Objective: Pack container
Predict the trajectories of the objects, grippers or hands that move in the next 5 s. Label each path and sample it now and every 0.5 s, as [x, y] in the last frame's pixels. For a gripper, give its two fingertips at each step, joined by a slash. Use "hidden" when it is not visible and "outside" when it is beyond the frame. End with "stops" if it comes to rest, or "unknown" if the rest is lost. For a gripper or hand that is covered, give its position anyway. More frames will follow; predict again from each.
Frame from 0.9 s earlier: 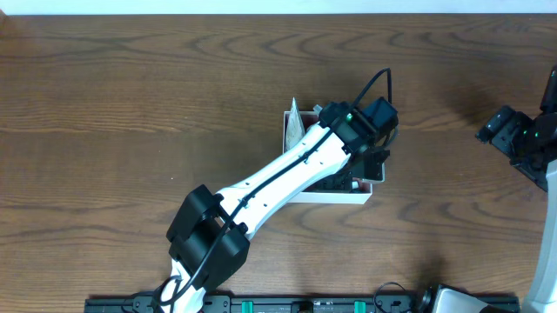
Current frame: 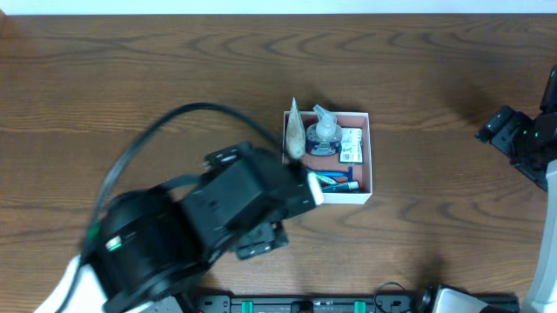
robot's left gripper: [260, 155]/[280, 214] [220, 174]/[248, 233] [193, 168]/[238, 208] [152, 151]/[207, 163] [151, 161]/[203, 168] [145, 167]/[196, 171] [147, 172]/[196, 174] stops

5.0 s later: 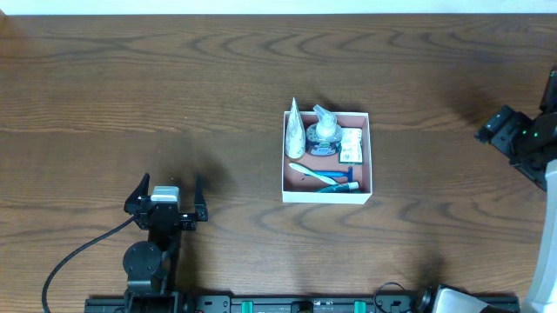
robot's right gripper: [490, 135]/[532, 169] [424, 126]/[477, 142] [453, 73]/[509, 83] [428, 150]/[474, 155] [415, 168]/[457, 175] [417, 172]/[459, 178] [413, 174]/[460, 175] stops

